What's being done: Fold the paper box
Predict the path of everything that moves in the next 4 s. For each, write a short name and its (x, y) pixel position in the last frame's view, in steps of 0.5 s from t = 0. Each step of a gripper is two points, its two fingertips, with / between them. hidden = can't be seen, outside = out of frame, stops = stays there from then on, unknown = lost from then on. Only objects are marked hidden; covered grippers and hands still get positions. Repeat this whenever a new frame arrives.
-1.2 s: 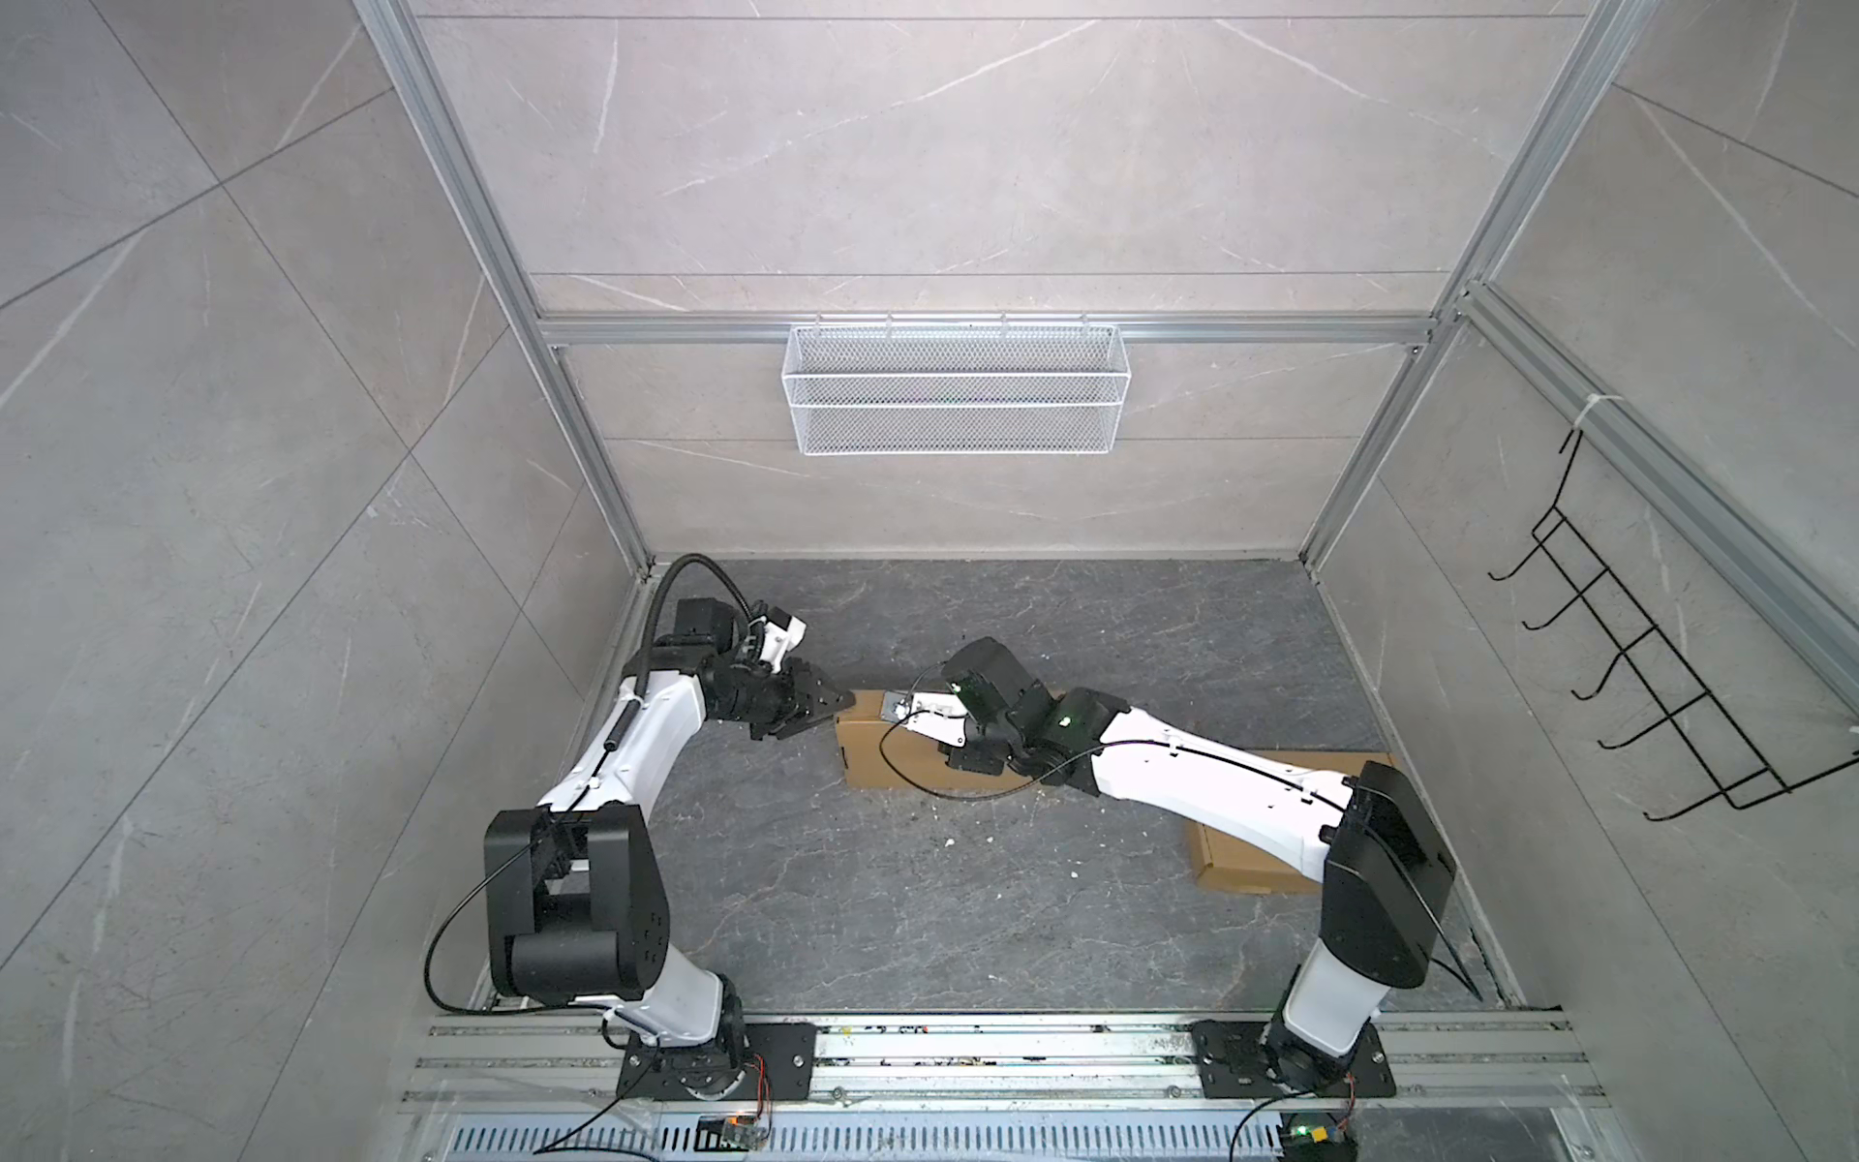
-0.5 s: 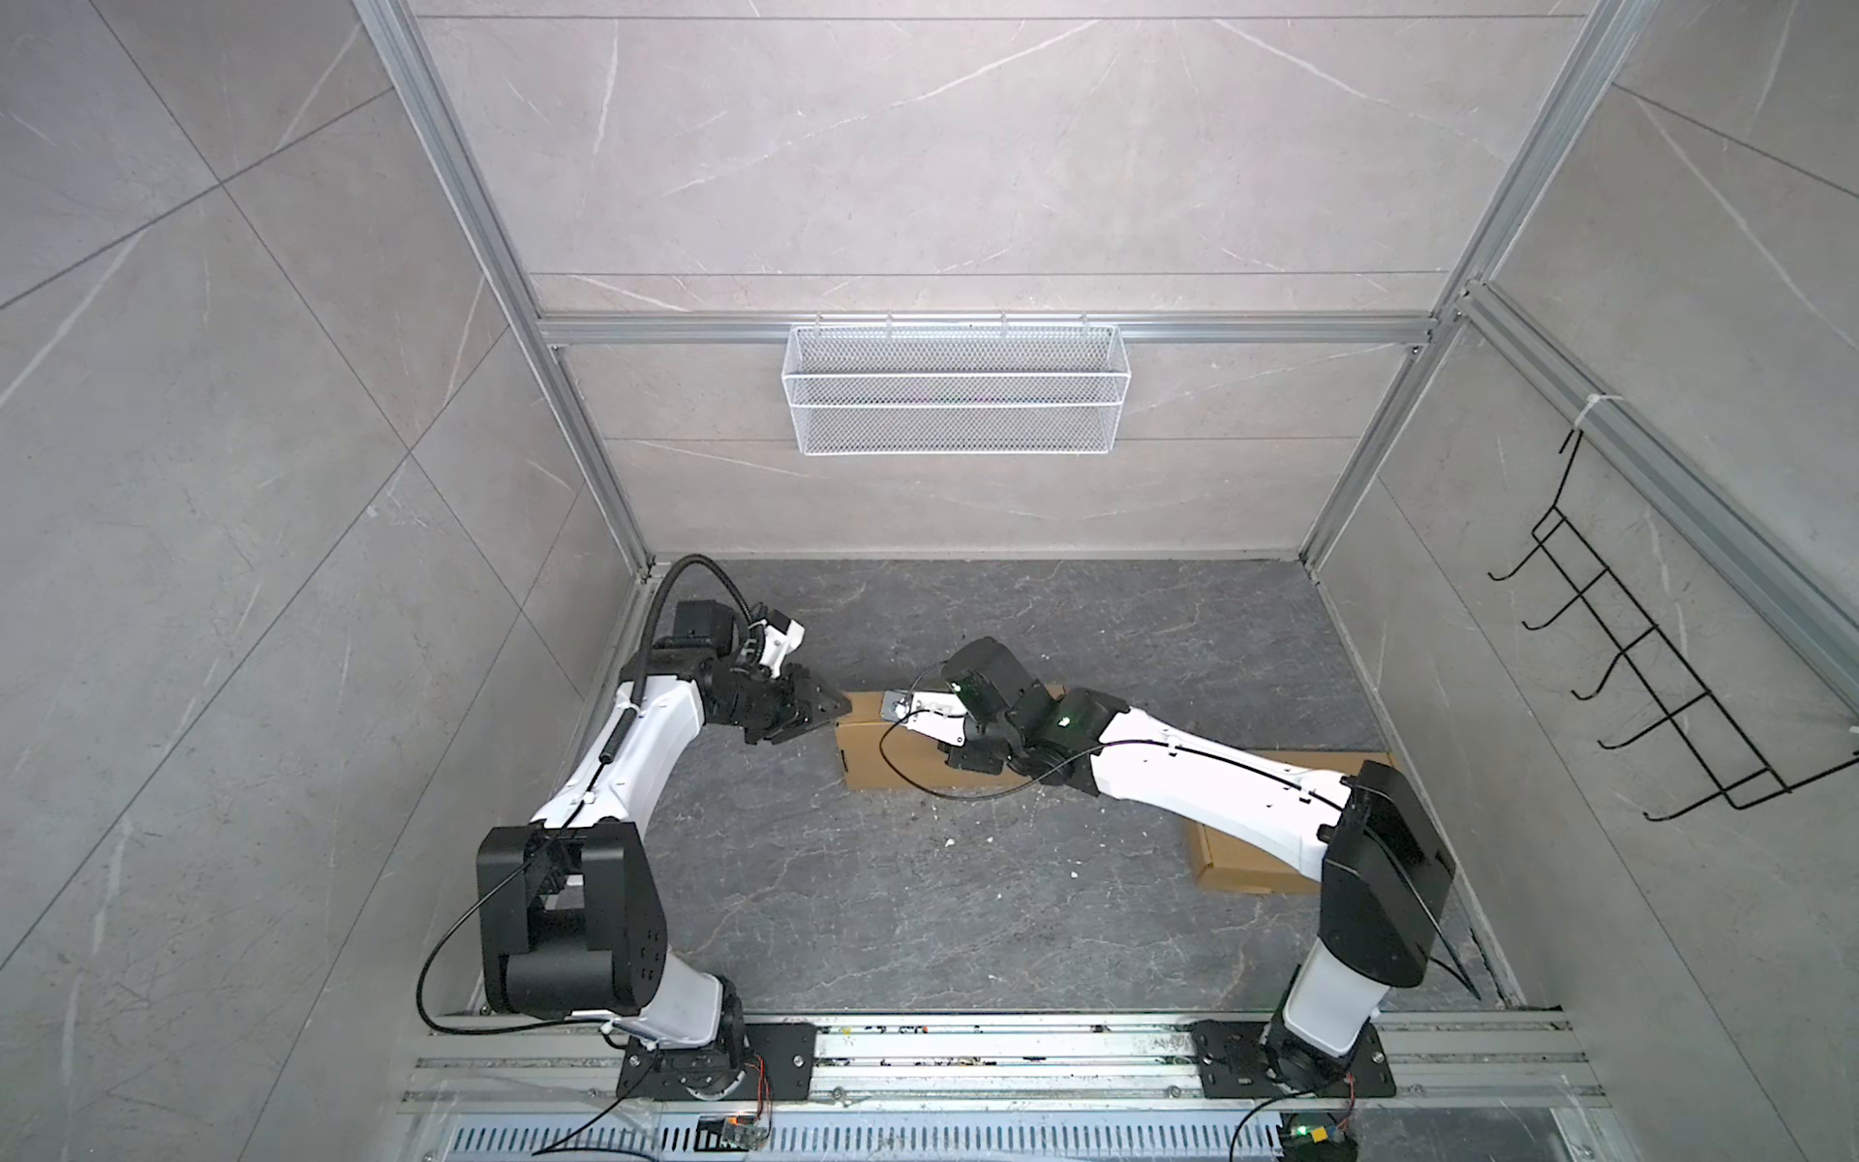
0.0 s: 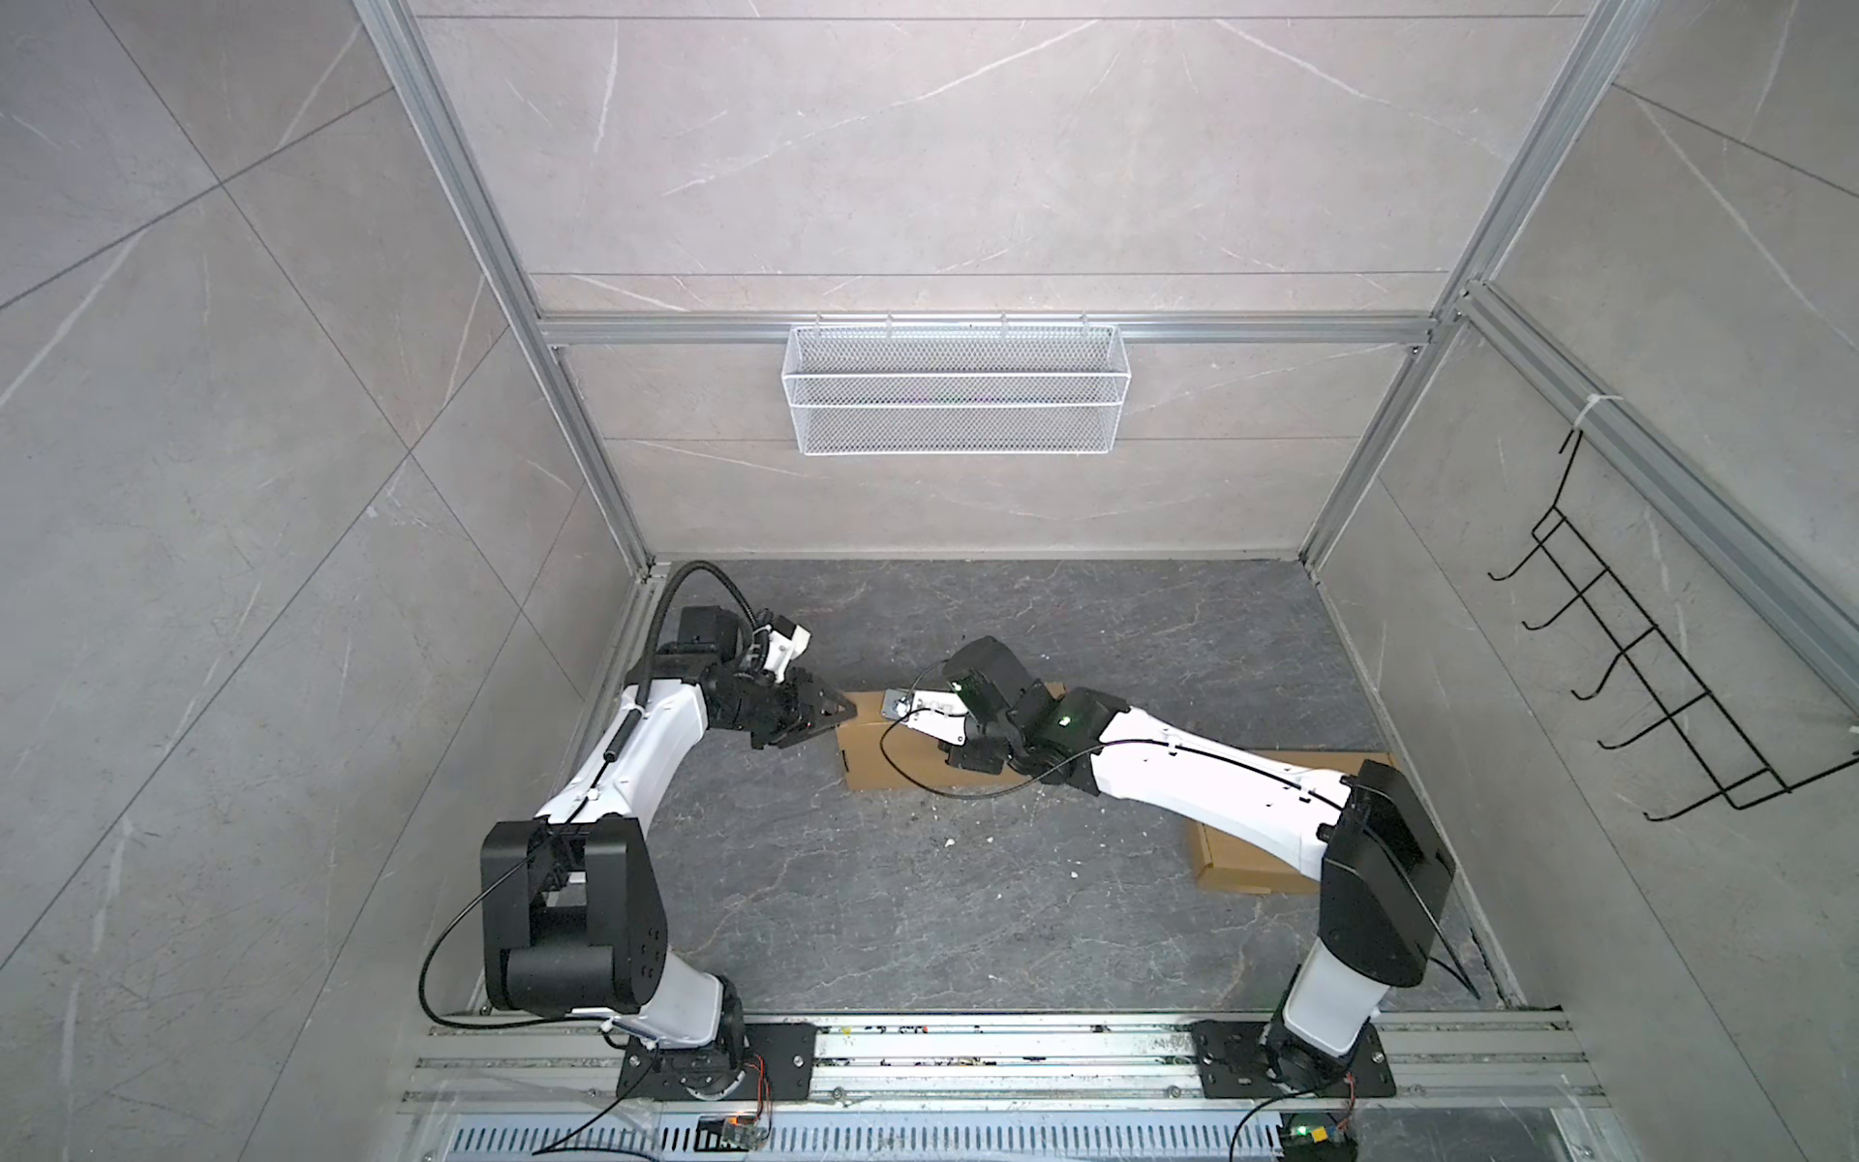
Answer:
brown cardboard box: (953, 738) (954, 737) (956, 735) (956, 739) (956, 758) (956, 845) stops
left gripper: (857, 706)/(854, 712) (858, 705)/(855, 712) (860, 703)/(857, 712) (860, 711)/(857, 720) (860, 732)/(856, 742) (860, 752)/(851, 770) (860, 723)/(854, 761) (805, 715)/(805, 752) (793, 744)/(790, 779)
right gripper: (941, 738)/(944, 749) (1000, 709)/(1003, 720) (1058, 681)/(1061, 690) (1063, 699)/(1066, 707) (1065, 725)/(1067, 734) (1075, 755)/(1078, 767) (1194, 674)/(1194, 709) (1214, 723)/(1208, 755) (1197, 738)/(1194, 767)

